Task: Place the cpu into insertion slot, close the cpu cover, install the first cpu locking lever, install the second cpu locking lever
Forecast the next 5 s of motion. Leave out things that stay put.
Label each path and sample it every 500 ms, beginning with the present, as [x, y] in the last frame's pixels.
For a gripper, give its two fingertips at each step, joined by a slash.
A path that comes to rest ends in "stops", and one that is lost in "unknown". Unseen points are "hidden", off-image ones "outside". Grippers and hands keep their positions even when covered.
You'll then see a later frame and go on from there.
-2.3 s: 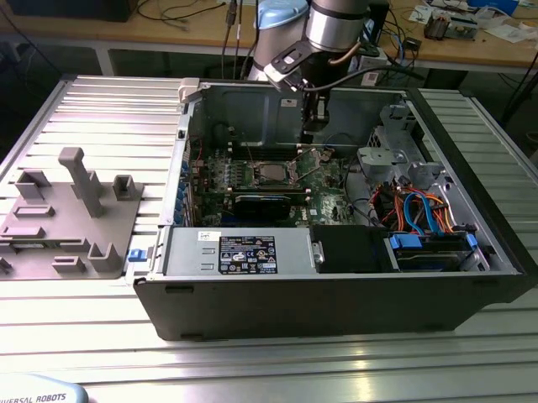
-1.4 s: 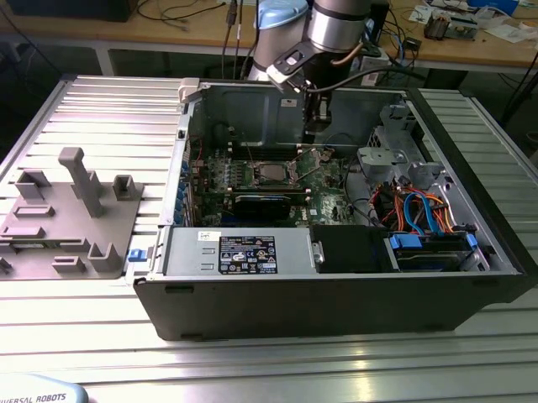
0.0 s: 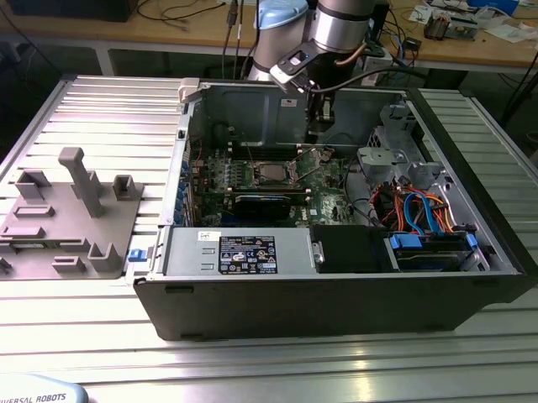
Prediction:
gripper: [310, 141]/[310, 141] [311, 141]/[311, 141] [312, 141]/[312, 141] [314, 141]/[314, 141] [316, 141]/[315, 141] [317, 141]/[317, 141] [319, 142]/[319, 141] [321, 142]/[321, 141] [322, 142]/[322, 141] stops

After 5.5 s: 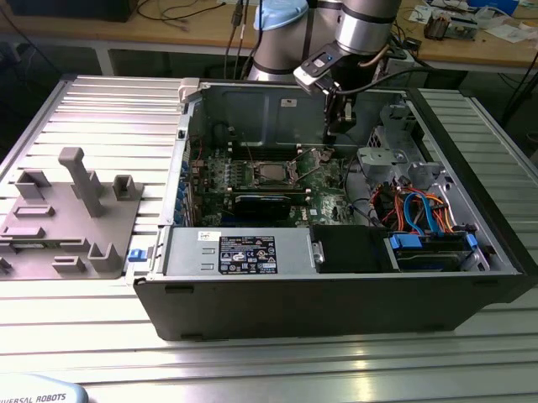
gripper: [328, 142]/[328, 142] [332, 142]/[332, 142] [332, 147]/[332, 147] [331, 151]/[331, 151] [330, 155]/[330, 155] [329, 157]/[329, 157] [323, 157]/[323, 157] [320, 157]/[320, 157] [316, 157]/[316, 157] [313, 157]/[313, 157] [310, 157]/[310, 157]

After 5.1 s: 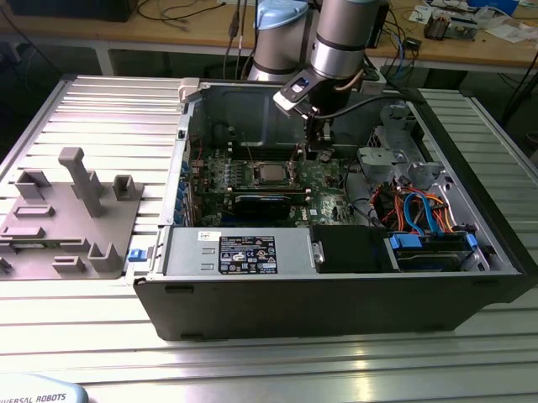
metal CPU cover: [297, 161] [295, 161] [293, 161] [285, 166] [274, 173] stops
gripper: [310, 157]/[309, 157] [306, 157]/[306, 157] [303, 157]/[303, 157] [299, 157]/[299, 157] [298, 157]/[298, 157] [296, 158]/[295, 157] [295, 158]/[295, 158] stops

